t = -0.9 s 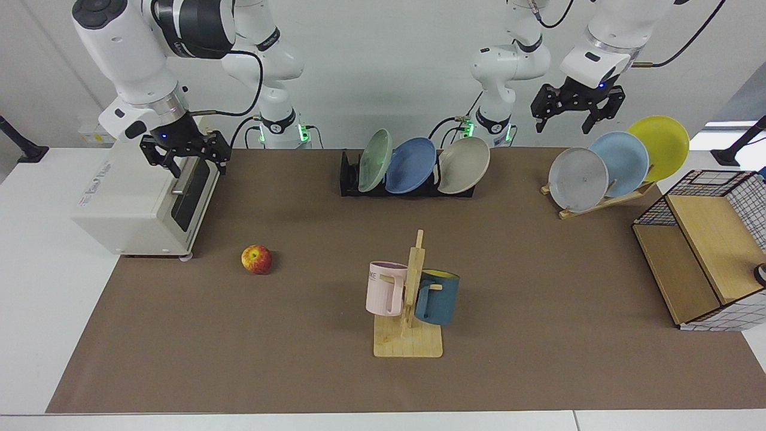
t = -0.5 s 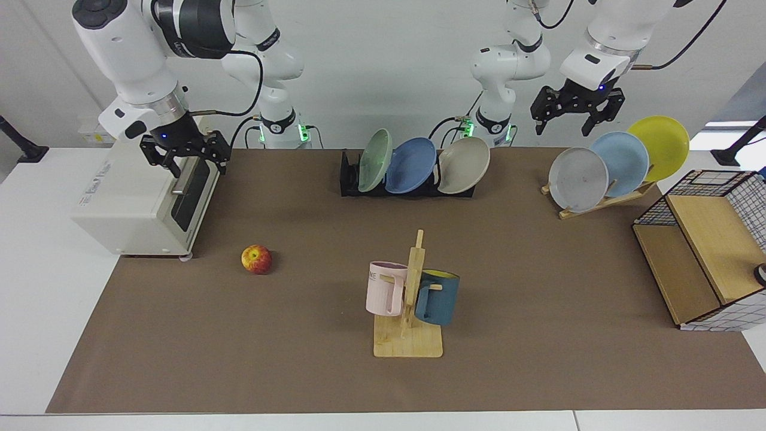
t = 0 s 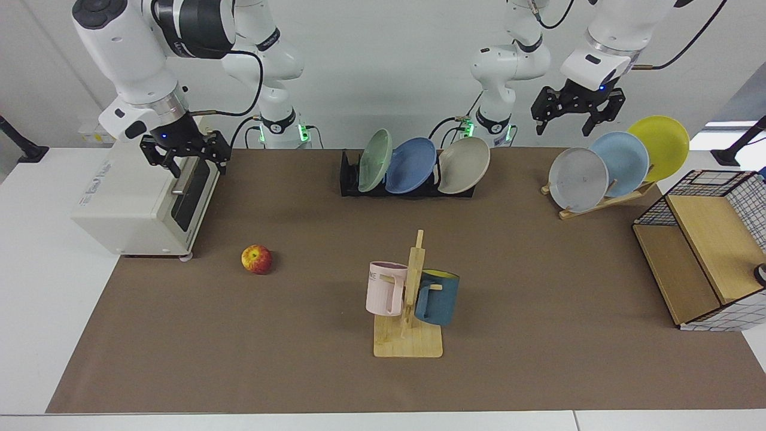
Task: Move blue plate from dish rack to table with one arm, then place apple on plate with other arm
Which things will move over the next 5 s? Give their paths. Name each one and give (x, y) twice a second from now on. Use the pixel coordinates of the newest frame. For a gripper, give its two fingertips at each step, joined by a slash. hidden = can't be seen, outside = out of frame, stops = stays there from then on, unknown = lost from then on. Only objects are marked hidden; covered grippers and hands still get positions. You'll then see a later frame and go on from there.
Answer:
blue plate: (410, 165) (410, 165) (410, 165) (410, 165) (410, 165) (409, 165) (407, 165) (426, 161) (449, 171) (449, 211) (439, 232)
robot's left gripper: (540, 133)/(583, 134) (529, 130)/(570, 132) (474, 141)/(509, 147) (429, 155)/(460, 162) (415, 161)/(444, 167) (412, 161)/(433, 165) (418, 163)/(423, 164) (436, 155)/(441, 156) (463, 168)/(468, 169) (465, 212)/(469, 213) (457, 233)/(460, 235)
robot's right gripper: (180, 176)/(223, 173) (180, 176)/(223, 173) (180, 176)/(223, 173) (180, 176)/(223, 173) (180, 176)/(223, 173) (179, 176)/(221, 173) (177, 182)/(220, 180) (222, 226)/(260, 221) (232, 255)/(267, 251) (238, 265)/(271, 261) (240, 268)/(269, 265)

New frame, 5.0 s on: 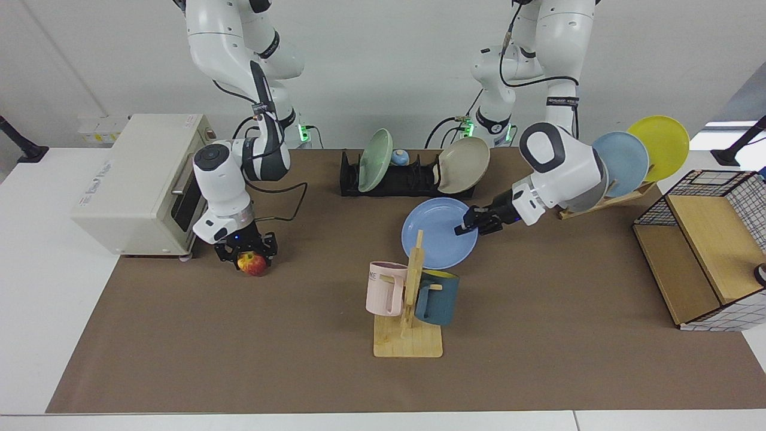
blue plate: (439, 232) (415, 235) (402, 239) stops
red-yellow apple: (253, 261) (248, 254) (266, 240) (306, 229) (351, 220) (393, 227) (401, 234) stops
robot's left gripper: (456, 234)/(459, 235) (426, 238)/(429, 240) (419, 236)/(431, 243) (426, 227)/(447, 237) (487, 190)/(521, 198) (547, 154)/(590, 157) (552, 141)/(596, 143) stops
robot's right gripper: (240, 268)/(269, 265) (240, 266)/(268, 263) (251, 245)/(280, 244) (297, 236)/(325, 233) (336, 227)/(363, 223) (389, 230)/(414, 227) (390, 241)/(415, 239) (385, 241)/(415, 239) (352, 244)/(387, 246) (259, 219)/(299, 219) (199, 183)/(239, 181)

